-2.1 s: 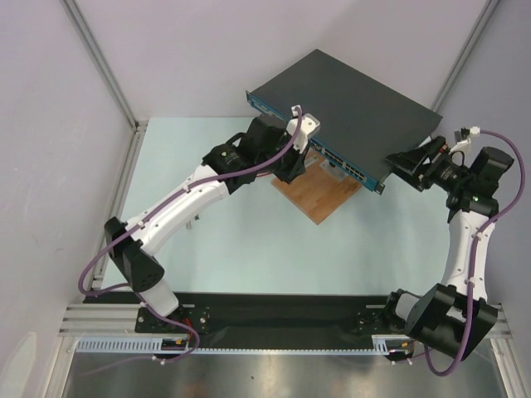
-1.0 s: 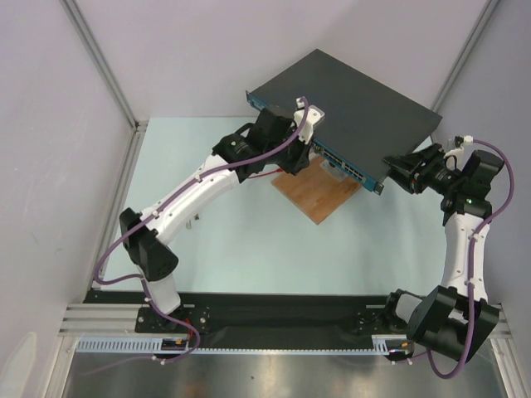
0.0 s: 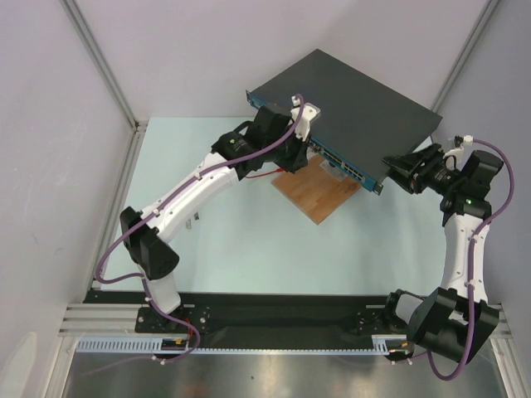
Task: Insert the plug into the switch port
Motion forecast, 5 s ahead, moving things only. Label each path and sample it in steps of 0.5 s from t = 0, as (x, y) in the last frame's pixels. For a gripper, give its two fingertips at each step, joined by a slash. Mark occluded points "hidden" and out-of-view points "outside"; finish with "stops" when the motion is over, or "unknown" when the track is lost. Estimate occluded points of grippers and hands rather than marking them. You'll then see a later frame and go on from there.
small silver transceiver plug: (312, 150) (311, 150) (311, 149) (313, 148) (314, 146) (306, 160) (294, 177) (303, 161) (318, 154) (319, 155) (320, 159)
robot's left gripper: (303, 161)/(305, 162) (303, 162)/(305, 164) (305, 161)/(308, 162) (306, 165)/(308, 166) (308, 151)/(311, 152) (302, 162)/(305, 164) (286, 175)/(288, 178) (303, 162)/(305, 166) (313, 156)/(315, 160) (316, 155)/(318, 158) (313, 148)/(321, 162)
robot's right gripper: (384, 160)/(386, 170) (384, 160)/(385, 170) (383, 160)/(385, 170) (383, 160)/(385, 170) (383, 160)/(385, 170) (383, 161)/(384, 170) (397, 158)/(403, 172) (389, 137)/(395, 143) (327, 141)/(330, 144) (320, 142)/(320, 142) (319, 148)/(319, 148)

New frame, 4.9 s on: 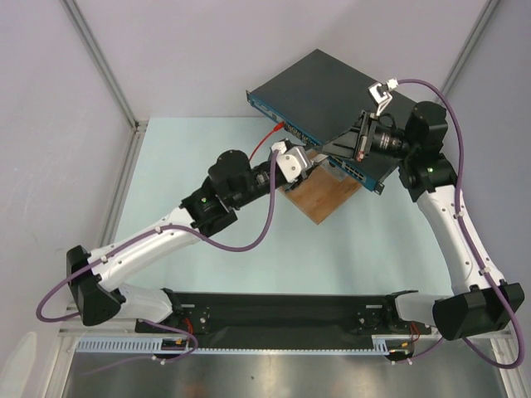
small silver transceiver plug: (319, 158) (320, 161) (315, 165) (314, 170) (311, 163) (313, 154) stops
robot's left gripper: (313, 148)/(321, 162) (316, 158)/(318, 161) (310, 170)/(312, 173) (304, 178)/(306, 180) (299, 174)/(302, 176) (306, 161)/(308, 163) (308, 163)/(310, 165) stops
robot's right gripper: (319, 148)/(319, 148) (318, 148)/(318, 148) (364, 125)/(372, 133) (414, 154)/(421, 170) (383, 155)/(389, 169) (378, 158)/(378, 169) stops

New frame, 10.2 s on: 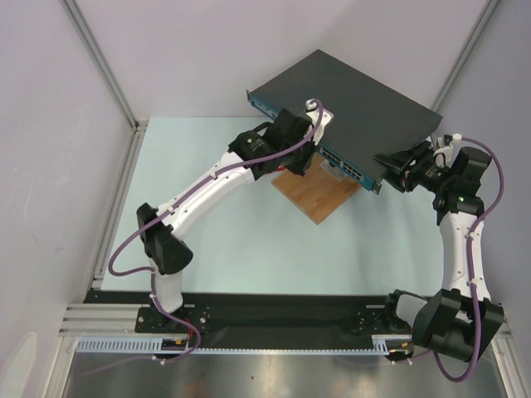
small silver transceiver plug: hidden hidden hidden hidden hidden hidden hidden (301, 155) (303, 170) (309, 182) (313, 186)
robot's left gripper: (306, 163)/(308, 164) (306, 162)/(308, 164) (306, 161)/(308, 163) (306, 161)/(308, 162) (305, 160)/(307, 162) (312, 148)/(315, 151) (313, 149)/(315, 151) (299, 149)/(301, 152) (307, 172)/(308, 175) (309, 181)/(310, 183) (309, 187)/(310, 189)
robot's right gripper: (375, 159)/(376, 170) (375, 159)/(377, 170) (374, 159)/(376, 170) (374, 159)/(377, 170) (374, 159)/(377, 170) (374, 160)/(377, 171) (373, 160)/(377, 171) (381, 161)/(388, 173) (385, 177)/(404, 163) (315, 205)/(322, 178) (306, 194)/(311, 174)

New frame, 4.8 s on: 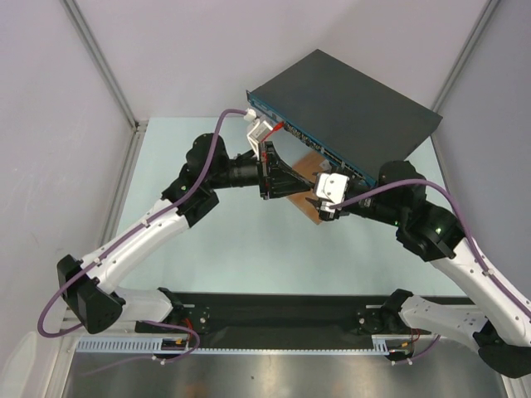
small silver transceiver plug: (313, 186) (313, 187) (311, 200) (307, 207) (305, 190) (308, 164) hidden hidden hidden hidden hidden
robot's left gripper: (310, 184)/(310, 186) (308, 187)/(309, 189) (299, 186)/(303, 203) (300, 211)/(301, 219) (298, 201)/(299, 203) (300, 171)/(301, 172) (302, 171)/(304, 173) (302, 174)/(304, 175) (308, 162)/(310, 164) (308, 167)/(309, 169) (305, 165)/(307, 167)
robot's right gripper: (307, 196)/(313, 173) (309, 184)/(309, 184) (318, 196)/(318, 196) (314, 203)/(314, 202) (322, 212)/(329, 178) (379, 170)/(414, 156) (419, 165)/(427, 182) (395, 157)/(398, 172) (389, 159)/(388, 167) stops

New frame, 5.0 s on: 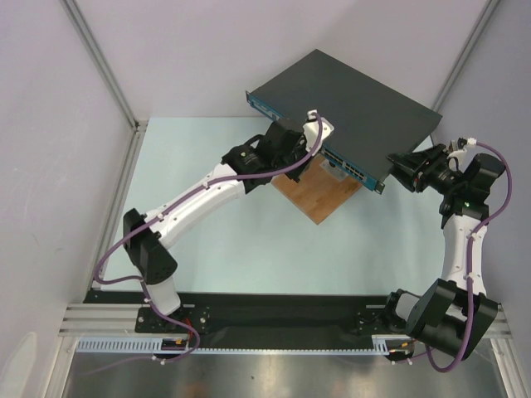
robot's left gripper: (305, 164)/(307, 166) (305, 162)/(306, 164) (304, 162)/(306, 164) (305, 162)/(306, 163) (305, 164)/(307, 165) (305, 164)/(307, 165) (305, 162)/(307, 163) (304, 162)/(306, 163) (307, 161)/(309, 162) (309, 160)/(311, 162) (313, 158)/(315, 159)

